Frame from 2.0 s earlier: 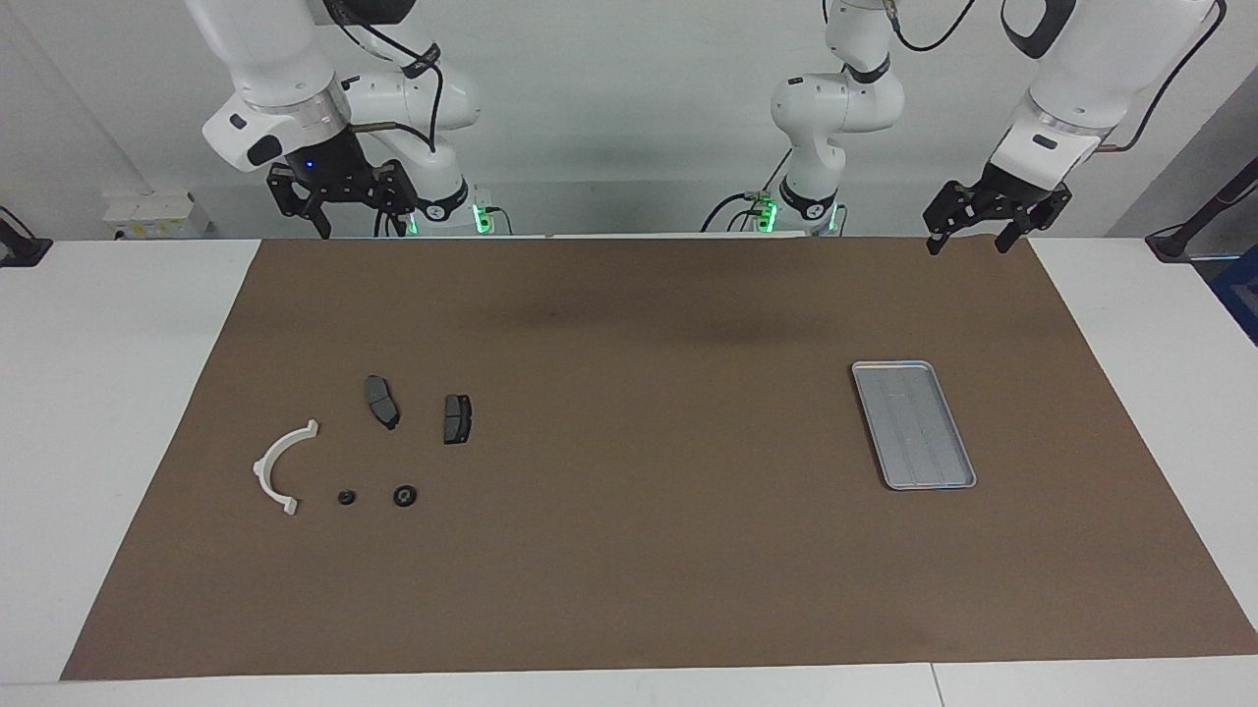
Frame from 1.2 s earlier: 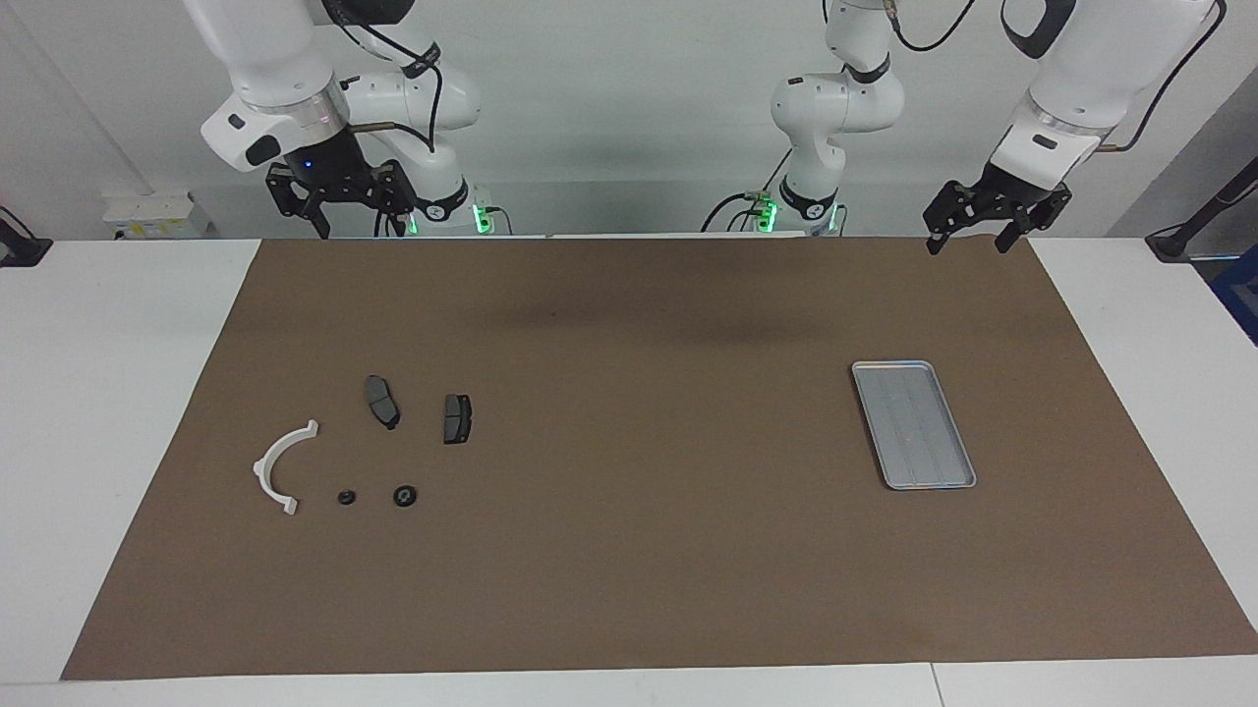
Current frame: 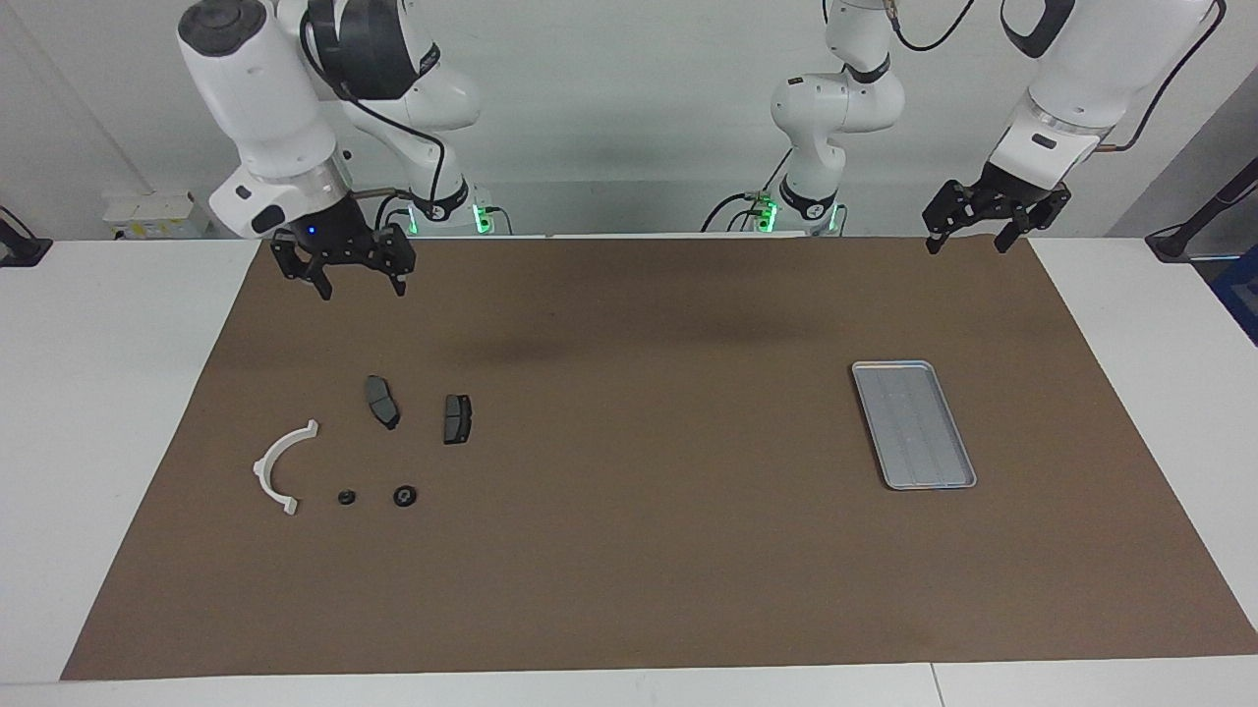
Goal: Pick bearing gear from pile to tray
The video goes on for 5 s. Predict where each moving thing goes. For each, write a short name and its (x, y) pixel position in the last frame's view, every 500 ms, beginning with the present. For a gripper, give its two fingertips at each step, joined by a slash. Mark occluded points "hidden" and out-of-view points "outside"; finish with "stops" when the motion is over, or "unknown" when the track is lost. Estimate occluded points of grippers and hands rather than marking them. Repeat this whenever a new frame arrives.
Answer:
larger black bearing gear: (405, 495) (405, 495) (405, 495) (405, 495) (405, 495) (405, 495) (406, 496) (407, 486) (439, 411) (526, 359) (623, 362)
robot's left gripper: (936, 249)/(1000, 247) (932, 245)/(996, 244) (930, 244)/(994, 242) (910, 262)/(973, 260) (906, 273)/(968, 271) (905, 281)/(966, 279) (906, 285)/(967, 283) (904, 291)/(964, 288) (916, 302)/(975, 298) (919, 307)/(977, 302) (906, 320)/(963, 315)
robot's right gripper: (330, 293)/(398, 290) (355, 389)/(416, 395) (366, 451)/(422, 463) (376, 486)/(426, 505) (381, 491)/(426, 511) (389, 493)/(428, 510) (397, 499)/(415, 507) (396, 492)/(414, 500) (400, 408)/(422, 415) (546, 342)/(565, 352) (630, 355)/(646, 366)

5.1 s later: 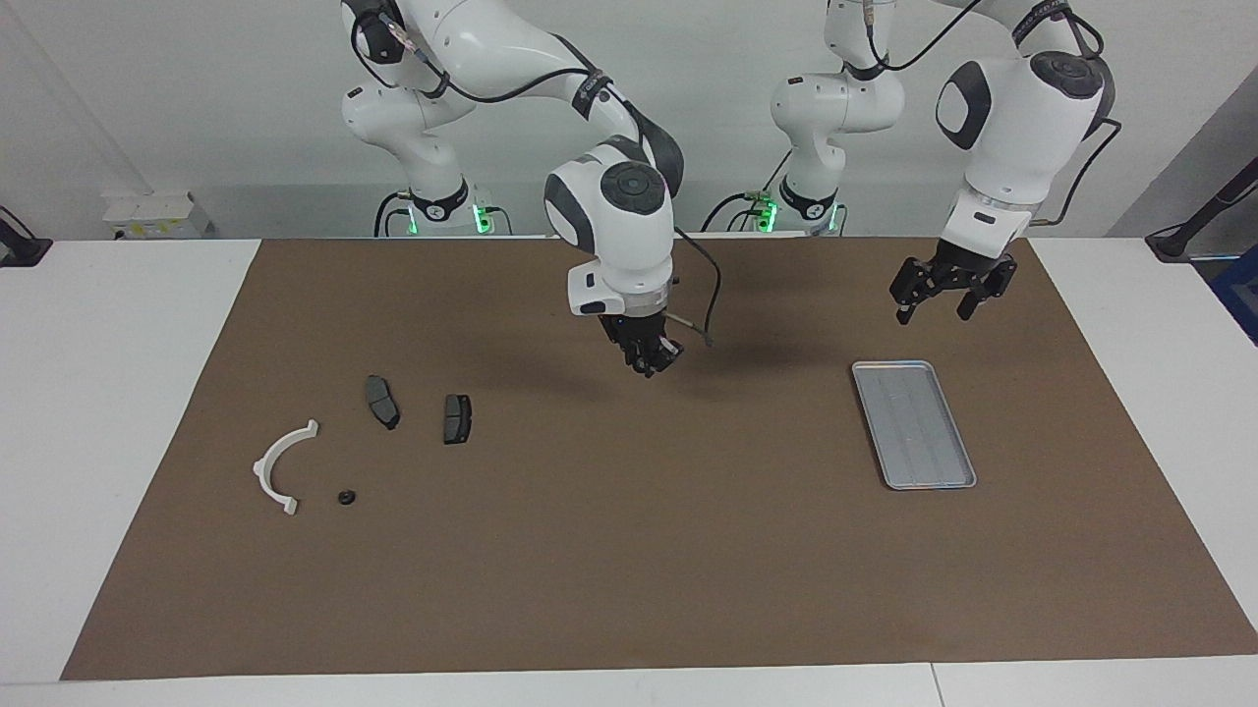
larger black bearing gear: (649, 367) (668, 397) stops
robot's left gripper: (905, 321)/(962, 316) (899, 327)/(955, 322) (896, 332)/(951, 327) (894, 333)/(949, 328) (830, 336)/(884, 328) (698, 356)/(750, 342) (639, 418)/(689, 401) (640, 414)/(687, 399) (642, 404)/(685, 391) (642, 407)/(682, 395) (654, 405)/(671, 401)
robot's right gripper: (633, 364)/(649, 375) (656, 394)/(671, 404) (656, 403)/(671, 413) (642, 395)/(675, 418) (566, 387)/(612, 418) (397, 410)/(456, 428) (323, 454)/(380, 466) (311, 487)/(367, 497) (324, 497)/(372, 505) (330, 499)/(375, 506) (342, 504)/(360, 507)

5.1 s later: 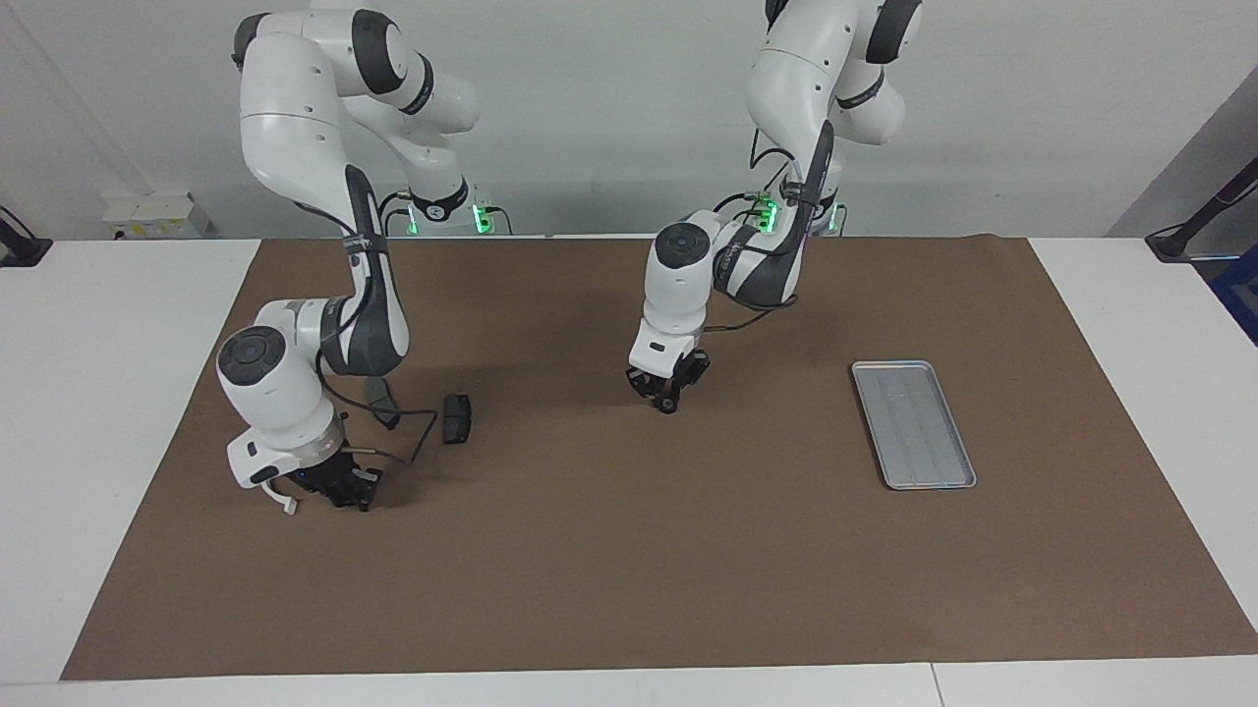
larger black bearing gear: (666, 405) (693, 408) (862, 385) (929, 381) (909, 384) (900, 387) stops
smaller black bearing gear: (346, 497) (348, 499) (385, 451) (501, 380) (619, 369) (653, 393) (662, 415) stops
robot's left gripper: (655, 406)/(672, 401) (736, 399)/(755, 395) (905, 371)/(926, 371) (920, 377)/(939, 379) (899, 382)/(918, 384) (891, 383)/(909, 384) (887, 386)/(905, 388) (877, 383)/(917, 387) (847, 392)/(890, 391) (729, 410)/(768, 399) (663, 417)/(702, 405)
robot's right gripper: (343, 504)/(358, 506) (344, 503)/(358, 505) (358, 451)/(374, 453) (503, 369)/(517, 375) (619, 364)/(632, 371) (653, 395)/(664, 402) (650, 416)/(661, 422) (649, 416)/(660, 423) (615, 404)/(655, 433) (489, 395)/(547, 415) (346, 390)/(416, 390)

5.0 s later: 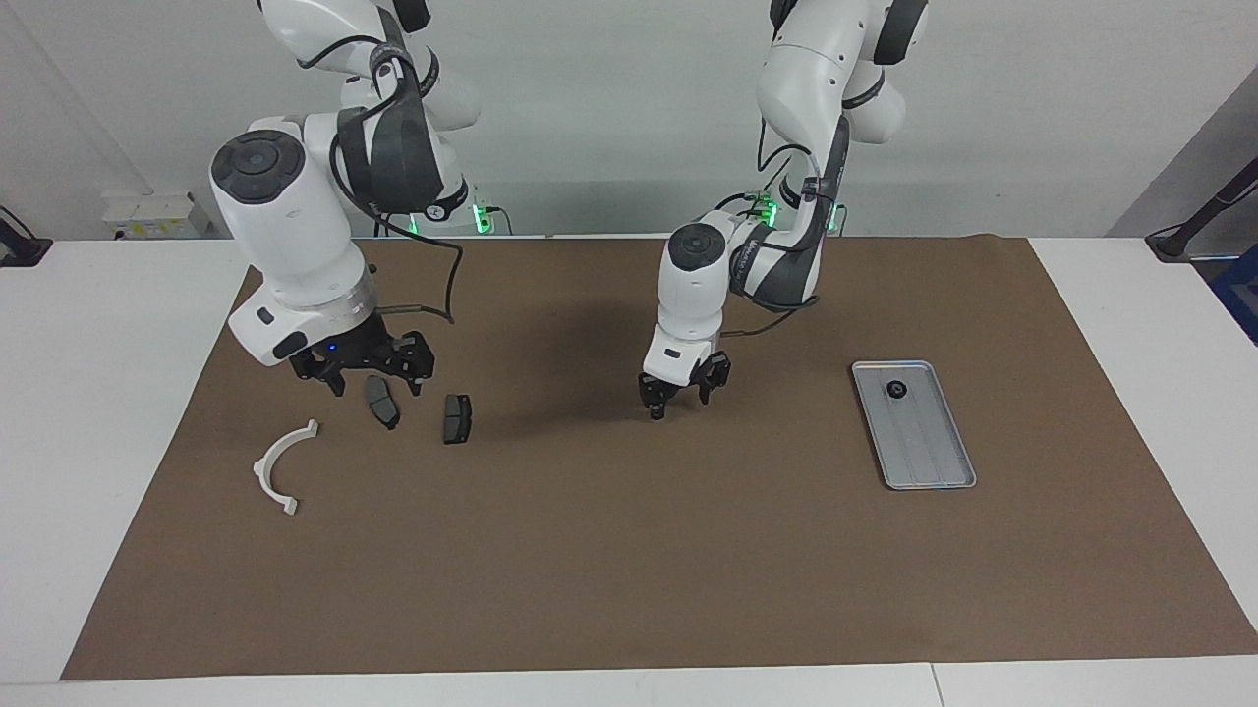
smaller black bearing gear: (655, 412) (655, 412) (655, 412) (655, 412) (678, 411) (798, 405) (919, 410) (910, 431) stops
robot's left gripper: (663, 417)/(702, 405) (638, 403)/(679, 392) (638, 410)/(678, 399) (637, 416)/(674, 405) (658, 419)/(670, 416) (792, 396)/(807, 394) (914, 415)/(928, 415) (902, 432)/(917, 433) (923, 437)/(936, 438) (912, 439)/(926, 440) (900, 438)/(928, 440)
robot's right gripper: (346, 390)/(416, 390) (331, 386)/(402, 386) (319, 383)/(390, 384) (315, 324)/(388, 325) (330, 259)/(401, 259) stops

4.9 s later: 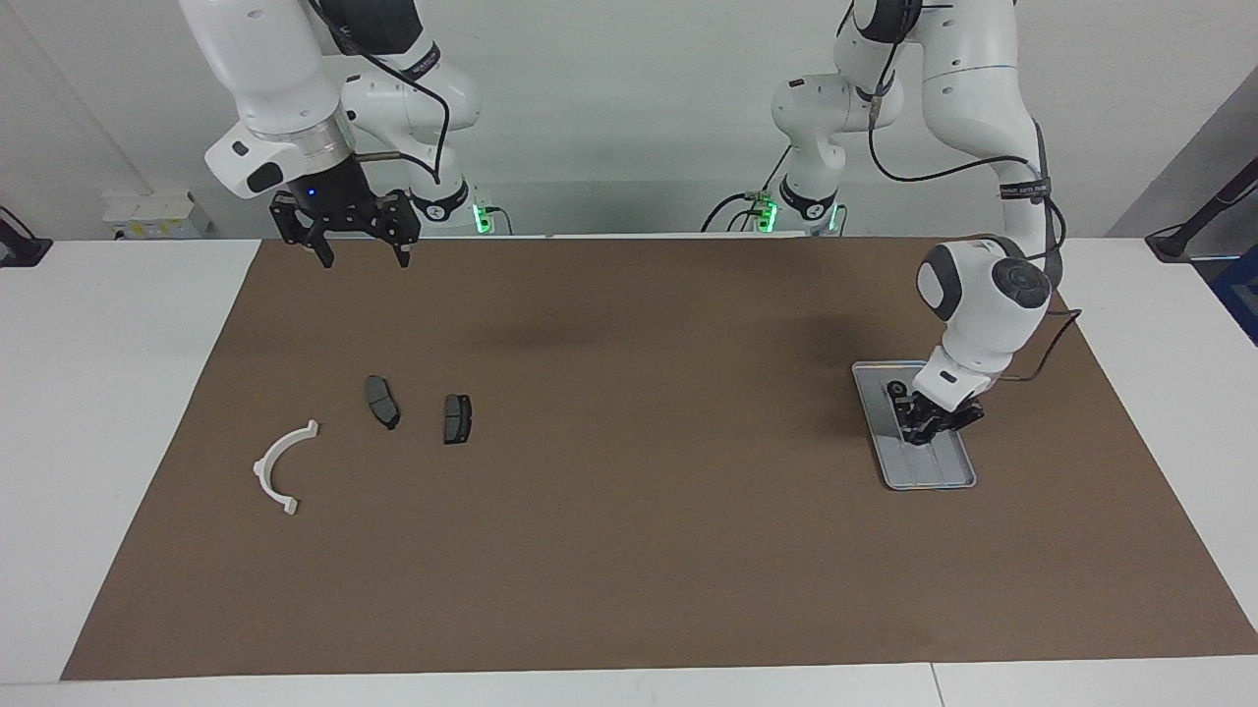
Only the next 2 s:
robot's left gripper: (905, 439)/(926, 440) (917, 433)/(967, 435) (988, 351)/(1045, 340) (972, 269)/(1031, 260) (939, 251)/(1001, 246)

